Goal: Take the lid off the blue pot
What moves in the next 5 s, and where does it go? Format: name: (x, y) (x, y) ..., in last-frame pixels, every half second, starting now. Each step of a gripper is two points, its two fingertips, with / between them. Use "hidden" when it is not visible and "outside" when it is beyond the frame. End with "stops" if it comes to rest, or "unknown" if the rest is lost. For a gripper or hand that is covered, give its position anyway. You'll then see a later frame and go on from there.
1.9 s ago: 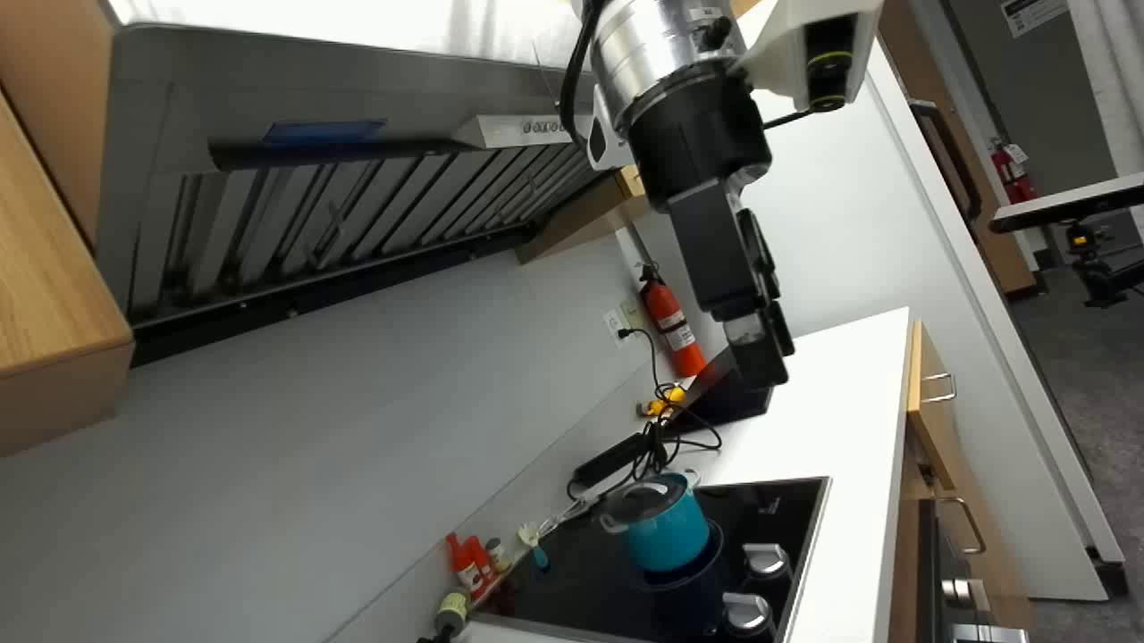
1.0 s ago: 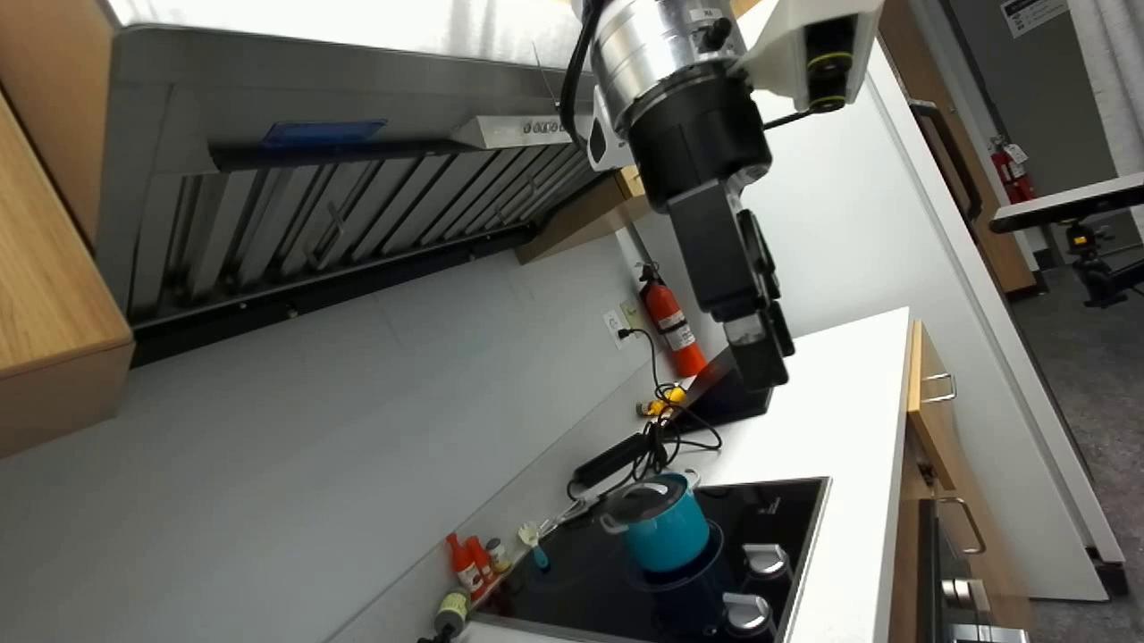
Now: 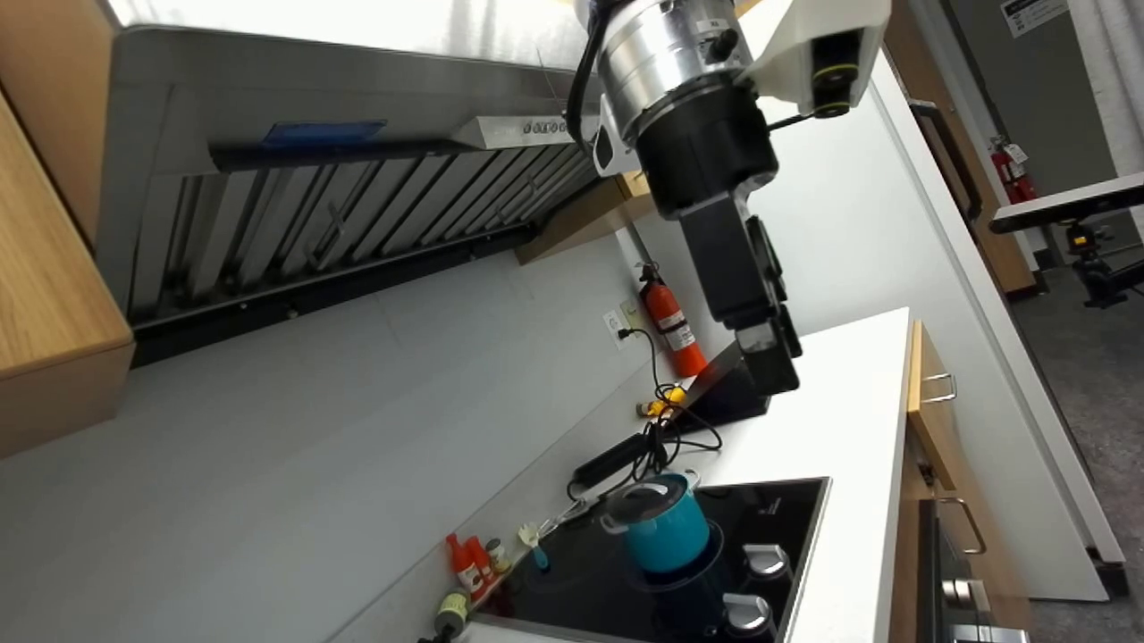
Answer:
gripper: (786, 357)/(779, 388) (819, 372)/(824, 417) (850, 392)/(857, 452) (860, 419)/(862, 482) (832, 438)/(828, 503) (787, 441)/(775, 504) (750, 431)/(733, 489) (724, 421)/(703, 476) (724, 421)/(703, 475) (732, 435)/(714, 491) (700, 459)/(679, 514)

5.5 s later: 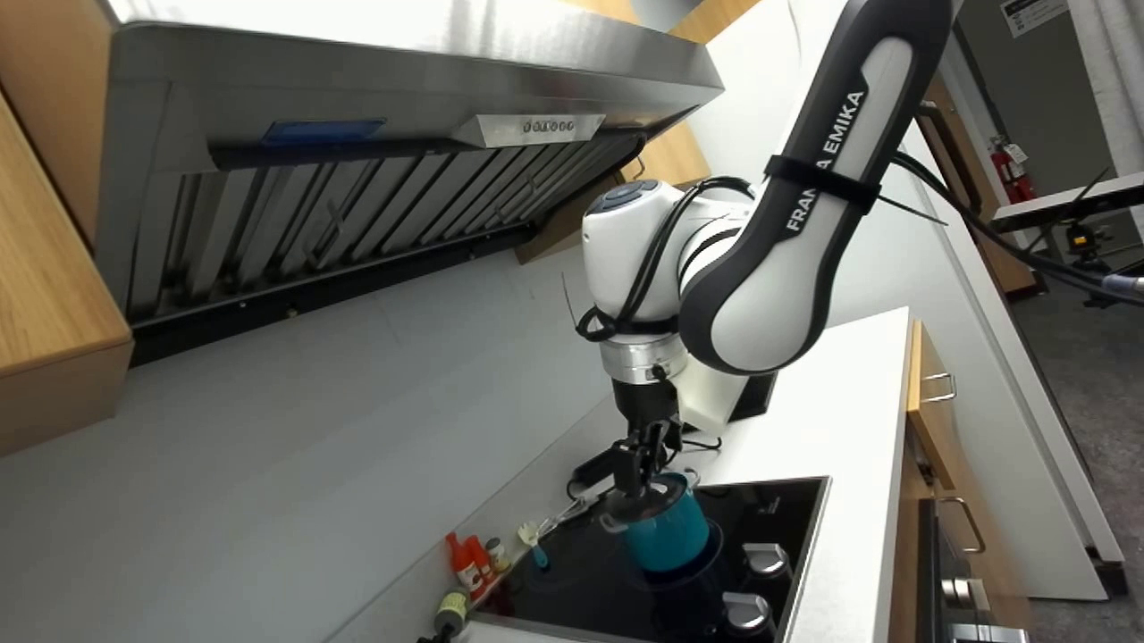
gripper: (673, 451)/(645, 502) (667, 463)/(635, 512) (654, 463)/(617, 511) (652, 463)/(614, 511) (652, 463)/(614, 511) (655, 462)/(618, 509) (663, 457)/(626, 504) (663, 473)/(628, 520) (651, 467)/(616, 511) (638, 482)/(622, 501) (635, 487)/(635, 487)

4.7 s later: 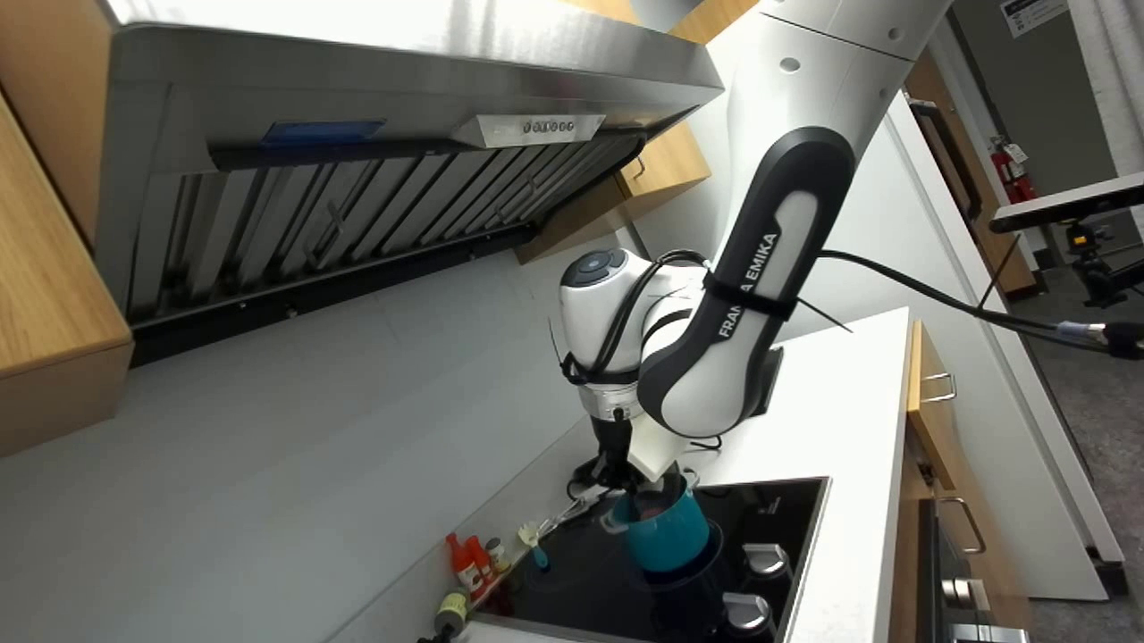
glass pot lid with black knob: (652, 495) (654, 495) (654, 495) (652, 495) (648, 498) (648, 497) (650, 495) (649, 495) (638, 468) (621, 463) (608, 498)
gripper: (637, 484)/(631, 491) (636, 487)/(635, 487) (640, 482)/(632, 491) (650, 471)/(623, 502) (659, 469)/(623, 515) (655, 477)/(634, 513) (645, 490)/(641, 498) (645, 488)/(640, 496) (631, 458)/(627, 465) (612, 449)/(608, 456) (598, 487)/(592, 495)

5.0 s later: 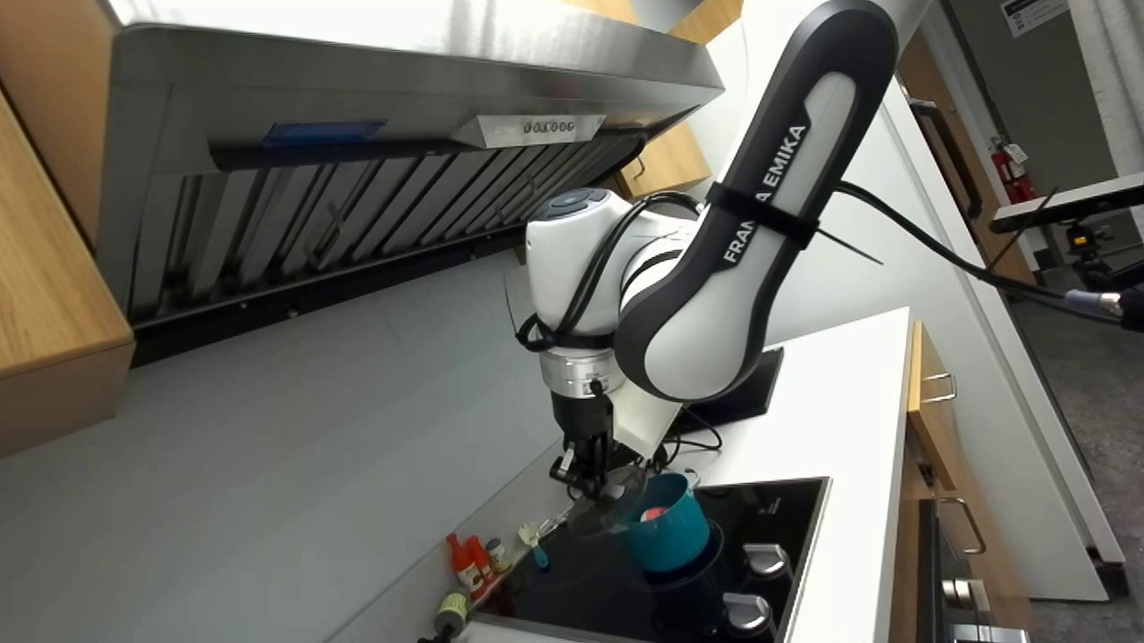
glass pot lid with black knob: (608, 498) (598, 537) (588, 576) (581, 602) hidden hidden hidden hidden hidden hidden hidden
gripper: (598, 487)/(592, 495) (584, 540)/(578, 549) (577, 600)/(570, 611) outside outside (608, 626)/outside (628, 595)/outside (671, 576)/outside (710, 558)/(686, 637) (770, 546)/(753, 629) (814, 517)/(804, 605)

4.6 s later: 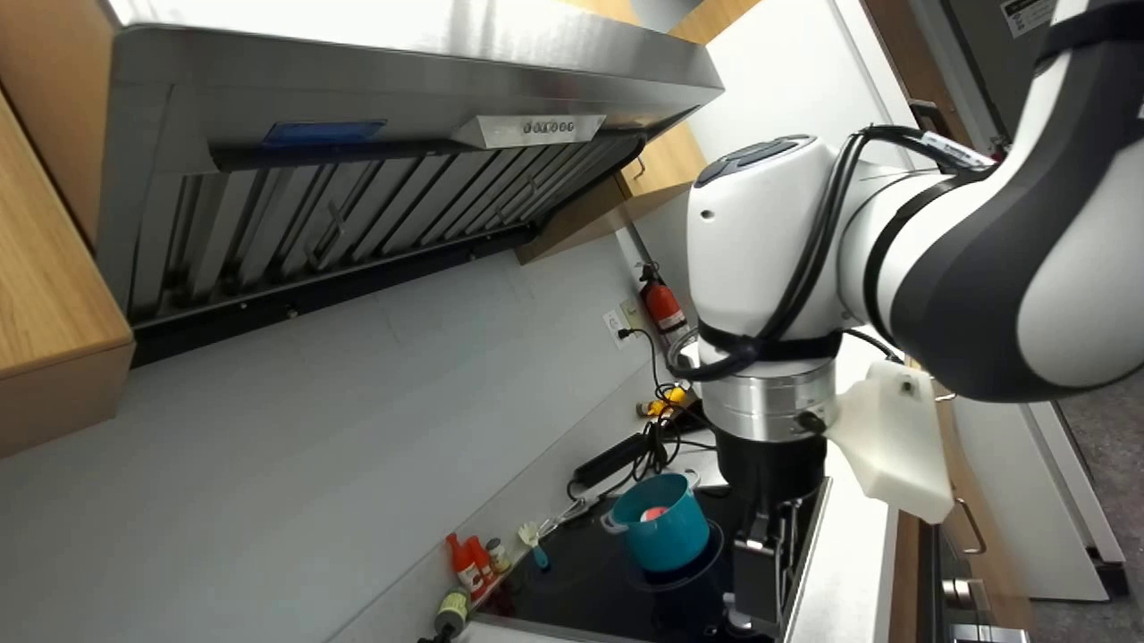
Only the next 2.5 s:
gripper: (780, 543)/(765, 628) (819, 507)/(809, 594) (828, 445)/(815, 532) (849, 389)/(839, 480) (835, 331)/(816, 410) (829, 315)/(807, 389)

